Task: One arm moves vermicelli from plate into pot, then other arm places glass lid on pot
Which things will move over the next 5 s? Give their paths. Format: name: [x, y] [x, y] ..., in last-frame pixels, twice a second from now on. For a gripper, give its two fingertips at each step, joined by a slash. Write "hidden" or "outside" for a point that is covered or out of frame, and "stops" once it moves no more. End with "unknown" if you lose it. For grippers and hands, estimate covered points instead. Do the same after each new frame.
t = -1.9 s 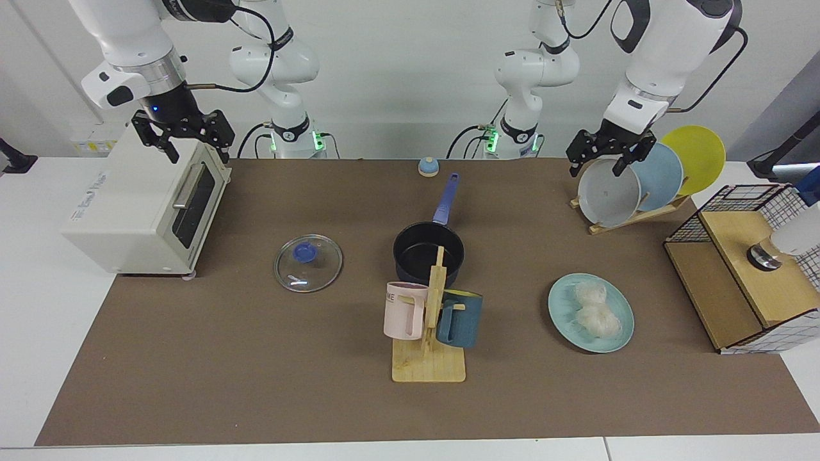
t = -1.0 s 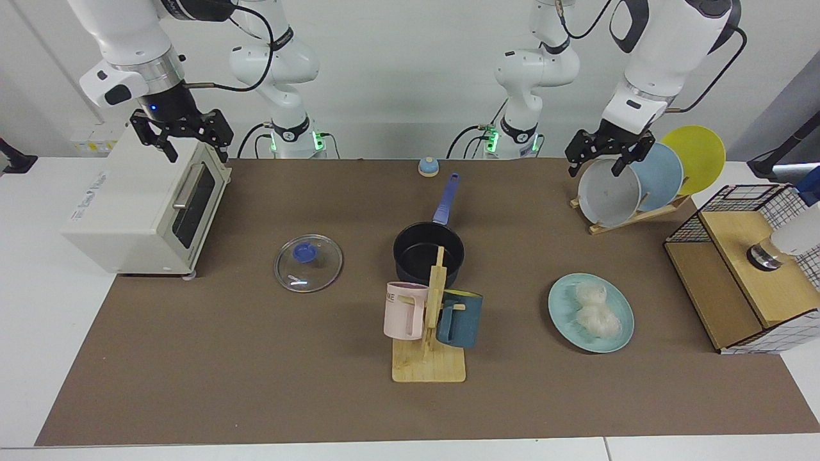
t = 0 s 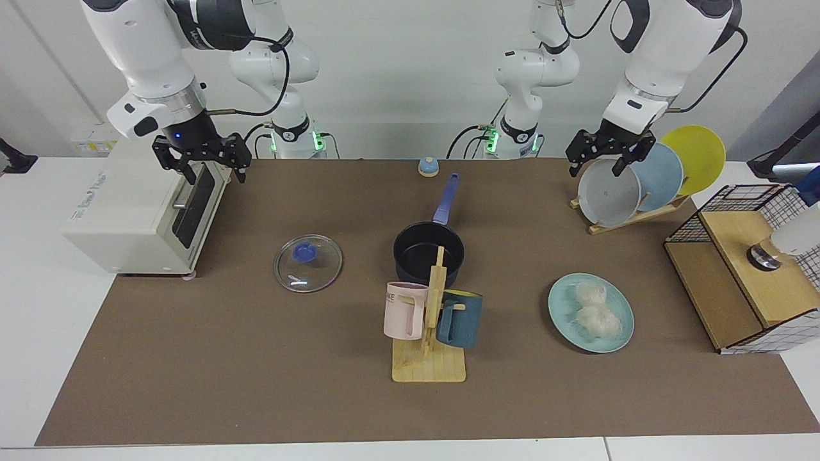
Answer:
glass lid with blue knob: [309, 262] [309, 262] [309, 262] [309, 262] [309, 262] [309, 262] [309, 262] [309, 262] [311, 260] [306, 260] [287, 249]
robot's left gripper: [574, 174]/[614, 173] [574, 174]/[614, 173] [574, 174]/[614, 173] [574, 174]/[614, 173] [574, 174]/[614, 173] [600, 183]/[639, 181] [619, 263]/[658, 262] [609, 303]/[646, 301] [589, 313]/[624, 309] [583, 312]/[609, 308] [589, 308]/[603, 306]
robot's right gripper: [195, 181]/[241, 180] [216, 196]/[262, 194] [245, 231]/[288, 228] [267, 263]/[307, 260] [284, 266]/[321, 264] [288, 263]/[323, 261] [289, 261]/[323, 259] [291, 262]/[322, 259] [304, 262]/[320, 260] [298, 263]/[315, 261] [281, 249]/[300, 246]

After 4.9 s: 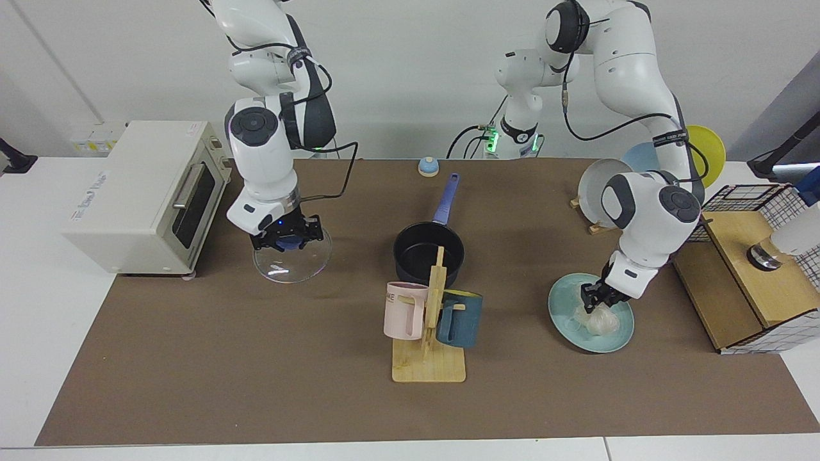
glass lid with blue knob: [292, 252] [267, 236] [262, 216] [258, 212] [258, 212] [259, 211] [259, 211] [260, 211] [275, 212] [312, 210] [366, 207]
white vermicelli bundle: [597, 314] [603, 251] [517, 218] [448, 224] [430, 244] [422, 261] [428, 266] [426, 262] stops
robot's left gripper: [588, 310]/[603, 308] [597, 251]/[612, 249] [513, 210]/[529, 207] [436, 217]/[451, 214] [422, 242]/[437, 239] [412, 256]/[426, 253] [425, 267]/[439, 264] [416, 259]/[437, 255] [421, 248]/[455, 239] [496, 235]/[537, 228] [596, 203]/[639, 203]
robot's right gripper: [284, 253]/[302, 250] [259, 237]/[279, 235] [253, 216]/[273, 214] [248, 213]/[268, 211] [250, 212]/[269, 209] [251, 212]/[270, 210] [251, 213]/[270, 210] [252, 213]/[271, 210] [260, 212]/[279, 210] [304, 211]/[322, 209] [359, 205]/[377, 204]

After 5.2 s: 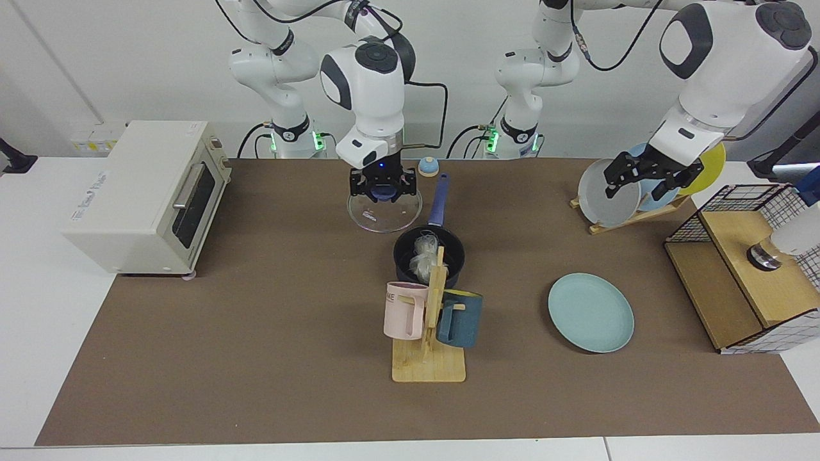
glass lid with blue knob: [386, 206] [423, 219] [425, 241] [427, 250] stops
robot's left gripper: [608, 196]/[651, 197] [633, 180]/[676, 181] stops
robot's right gripper: [374, 205]/[391, 205] [415, 218]/[432, 219] [416, 239]/[432, 240] [418, 249]/[435, 251] [424, 248]/[441, 249] [420, 253]/[436, 254] [421, 254]/[438, 256] [418, 254]/[442, 256] [412, 251]/[448, 254] [411, 250]/[447, 253] [405, 235]/[443, 238]

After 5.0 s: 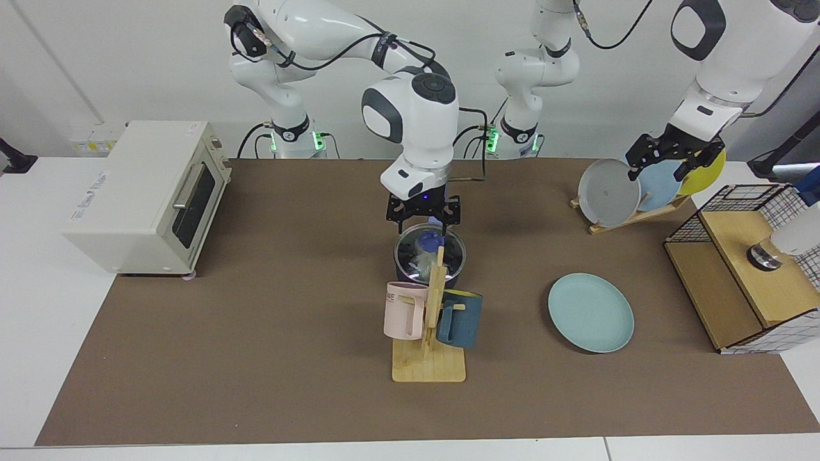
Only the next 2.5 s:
robot's right gripper: [403, 233]/[442, 236] [356, 218]/[399, 220] [270, 213]/[315, 213] [196, 202]/[244, 201] [165, 186]/[214, 185] [178, 183]/[227, 181]

